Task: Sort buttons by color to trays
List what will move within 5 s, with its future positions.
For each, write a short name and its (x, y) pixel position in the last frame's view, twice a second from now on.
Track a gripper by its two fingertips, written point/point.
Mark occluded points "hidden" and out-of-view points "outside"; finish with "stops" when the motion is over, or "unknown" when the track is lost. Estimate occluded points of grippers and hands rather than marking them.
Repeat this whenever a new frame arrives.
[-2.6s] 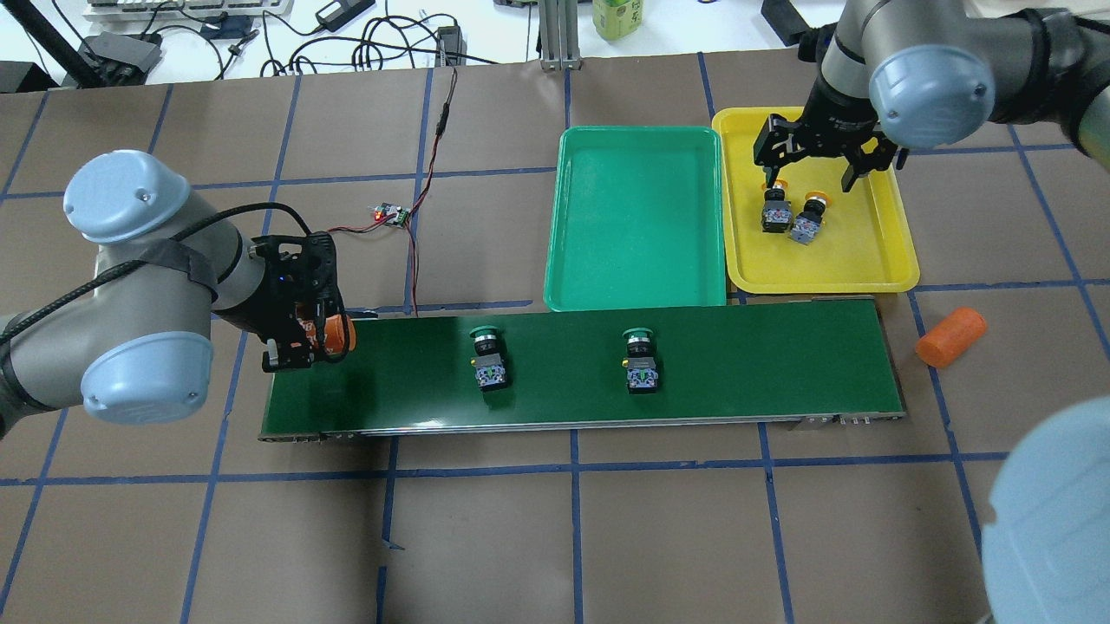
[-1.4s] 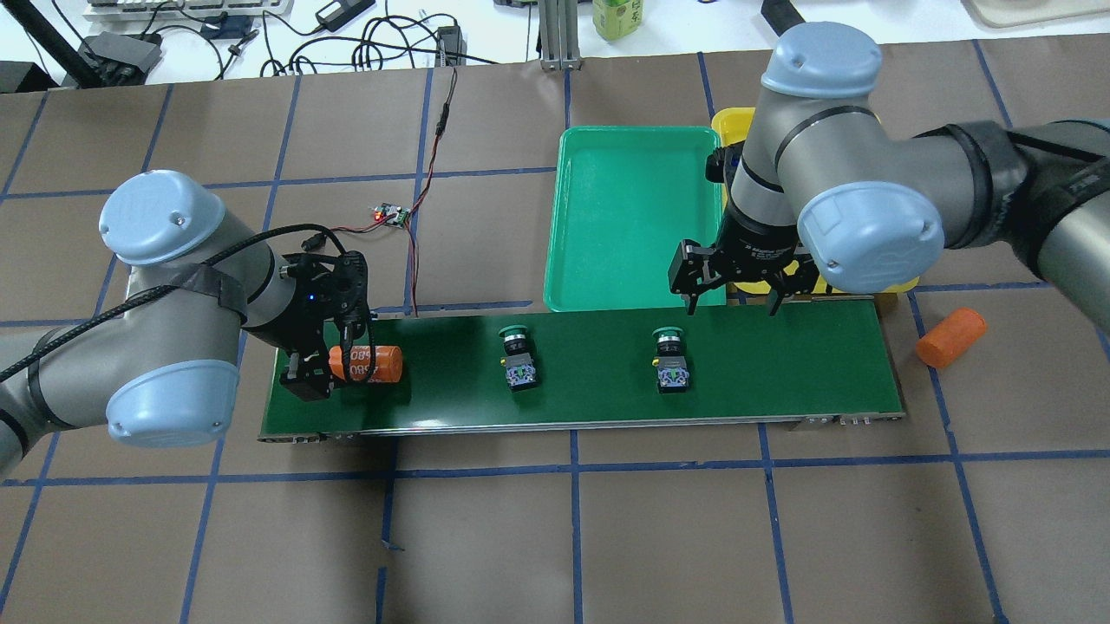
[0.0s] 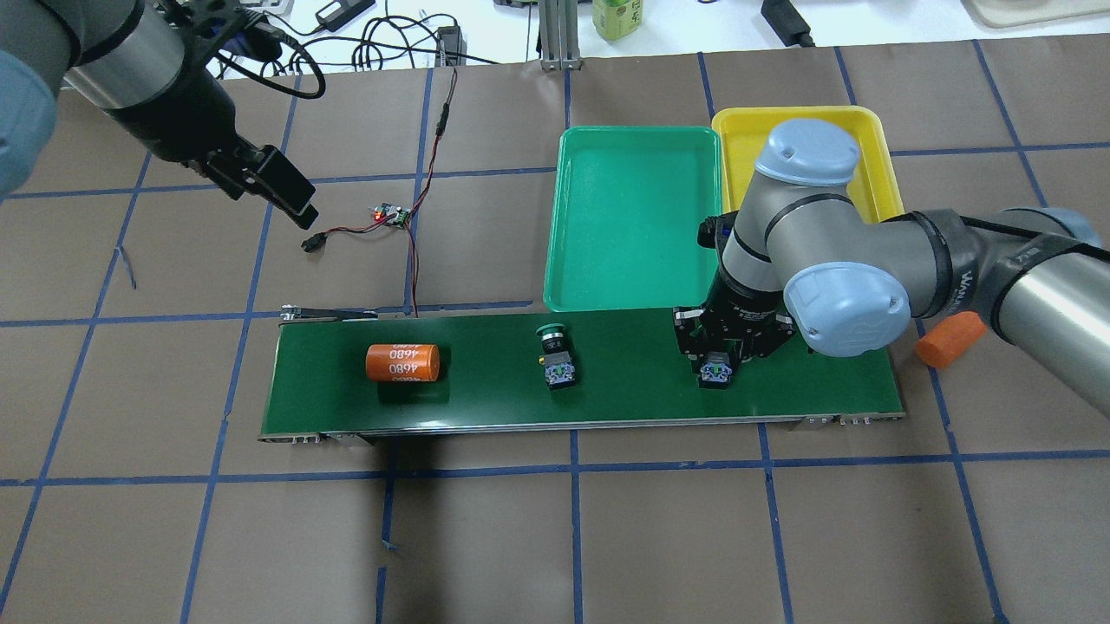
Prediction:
orange cylinder marked 4680: (402, 362) (415, 362) (429, 362) (443, 361) (457, 361) (471, 360) (485, 359) (499, 359) (513, 359) (527, 359) (540, 358)
green-capped push button: (713, 359) (718, 278) (695, 215) (685, 229) (685, 229) (685, 229) (685, 229) hidden hidden hidden hidden
green-capped push button: (557, 355) (569, 355) (583, 354) (597, 354) (611, 353) (626, 352) (641, 352) (655, 352) (669, 351) (680, 336) (679, 270)
robot's left gripper: (249, 194)/(312, 219) (232, 224)/(314, 221) (197, 235)/(286, 228) (184, 230)/(276, 225) (172, 223)/(266, 218) (171, 220)/(264, 214) stops
robot's right gripper: (698, 366)/(729, 367) (703, 275)/(733, 278) (681, 217)/(709, 219) (668, 212)/(718, 215) (685, 216)/(757, 221) (698, 304)/(777, 309) (666, 341)/(742, 341) (642, 352)/(713, 348) (641, 361)/(709, 356) (653, 358)/(702, 355) (676, 322)/(708, 319)

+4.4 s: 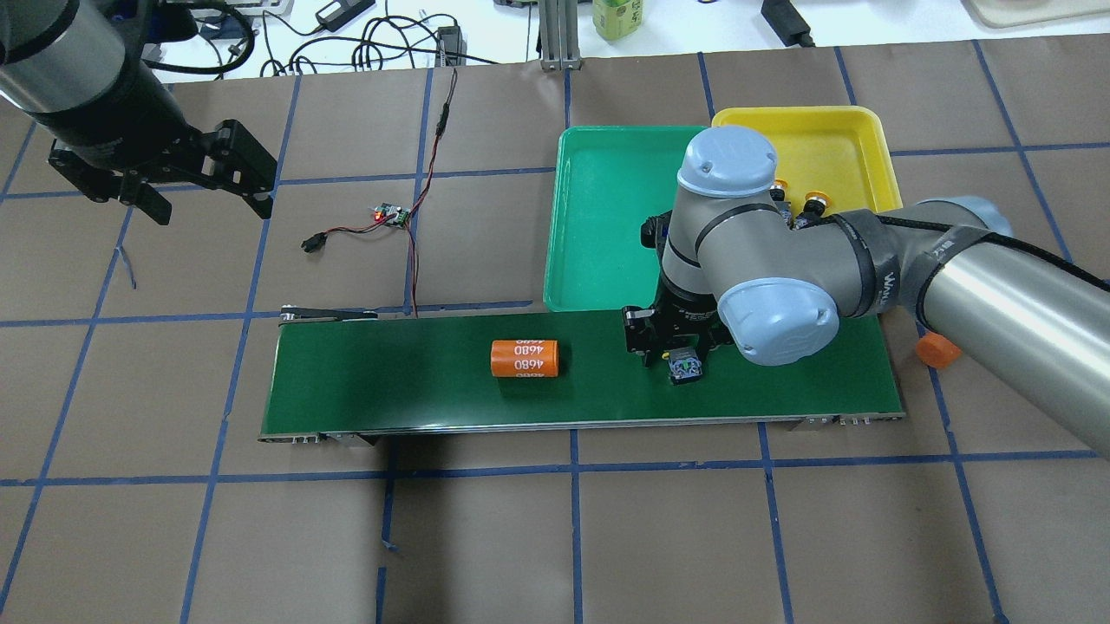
orange cylinder marked 4680: (524, 359) (537, 358) (550, 357) (563, 357) (576, 356) (589, 355) (603, 355) (618, 355) (633, 353) (646, 353) (660, 352)
green-capped push button: (680, 350) (679, 284) (678, 219) (661, 216) (637, 235) (617, 251) stops
robot's left gripper: (176, 215)/(268, 209) (176, 215)/(268, 209) (177, 216)/(269, 210) (174, 213)/(267, 206) (175, 208)/(267, 202) (180, 213)/(272, 207) (181, 212)/(272, 206) (182, 207)/(274, 203) (170, 189)/(264, 183) stops
robot's right gripper: (645, 358)/(705, 354) (676, 340)/(708, 337) (666, 225)/(698, 223) (643, 207)/(685, 205) (652, 190)/(720, 188) (729, 204)/(816, 201) (729, 253)/(822, 249) (765, 243)/(859, 246) (785, 239)/(881, 244) stops

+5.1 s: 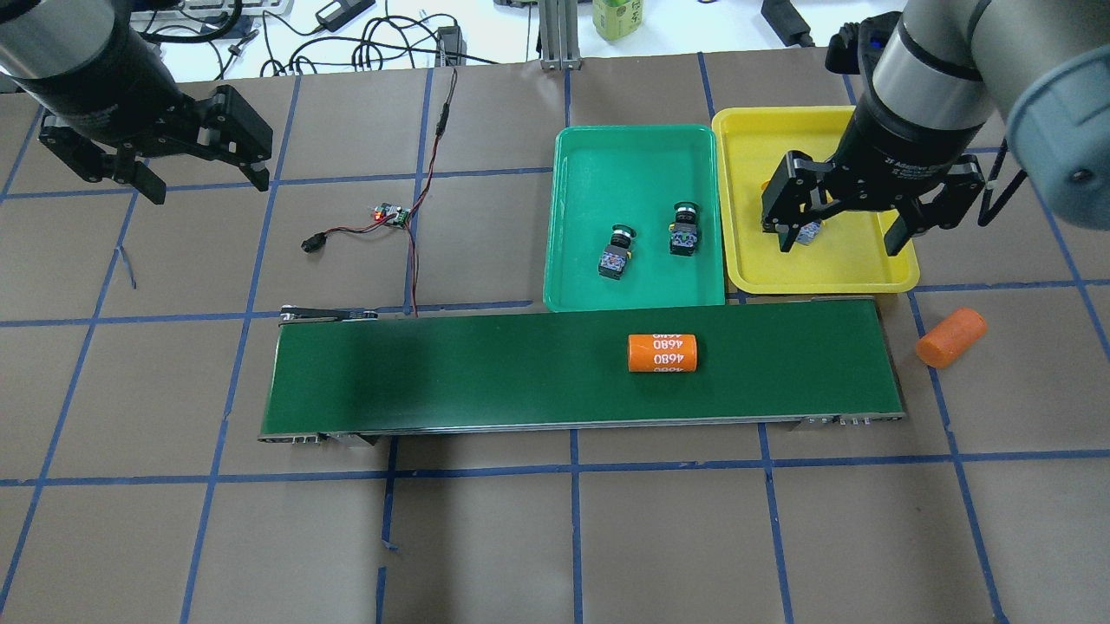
orange cylinder marked 4680: (663, 352) (675, 352) (689, 352) (702, 351) (715, 350) (729, 350) (741, 350) (757, 349) (771, 348) (784, 348) (797, 347)
robot's right gripper: (787, 243)/(884, 248) (791, 248)/(888, 252) (798, 253)/(896, 255) (798, 254)/(896, 256) (798, 268)/(895, 271) (798, 278)/(895, 280) (800, 271)/(898, 273) (801, 227)/(900, 229) stops

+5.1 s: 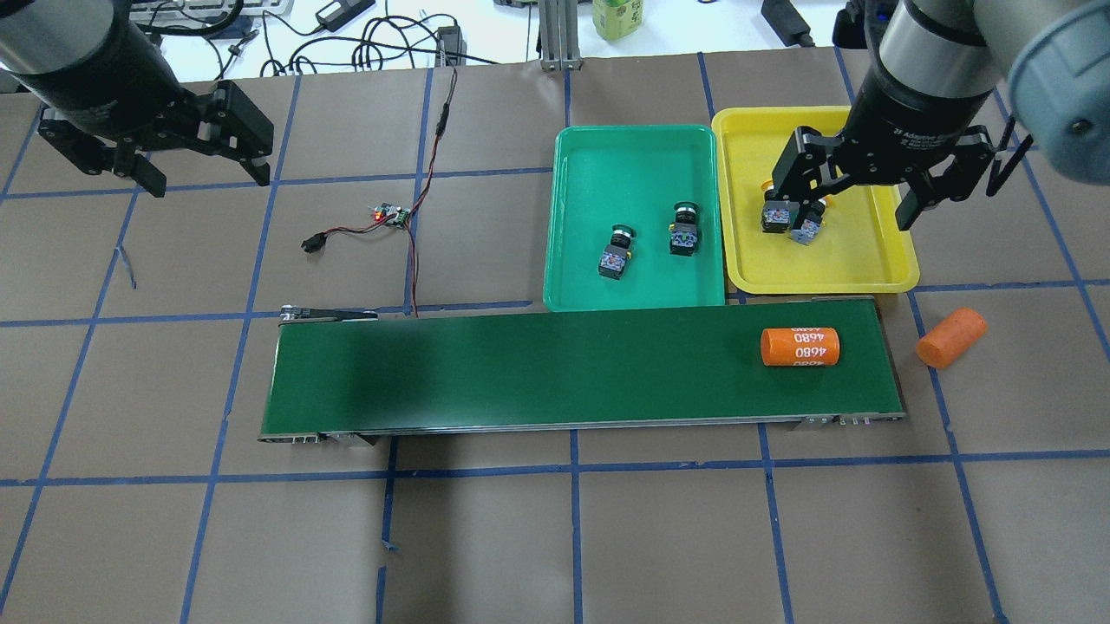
orange cylinder marked 4680: (800, 347) (814, 346) (828, 345) (841, 345) (854, 345) (868, 343) (884, 342) (929, 362) (963, 415) (963, 405) (963, 392)

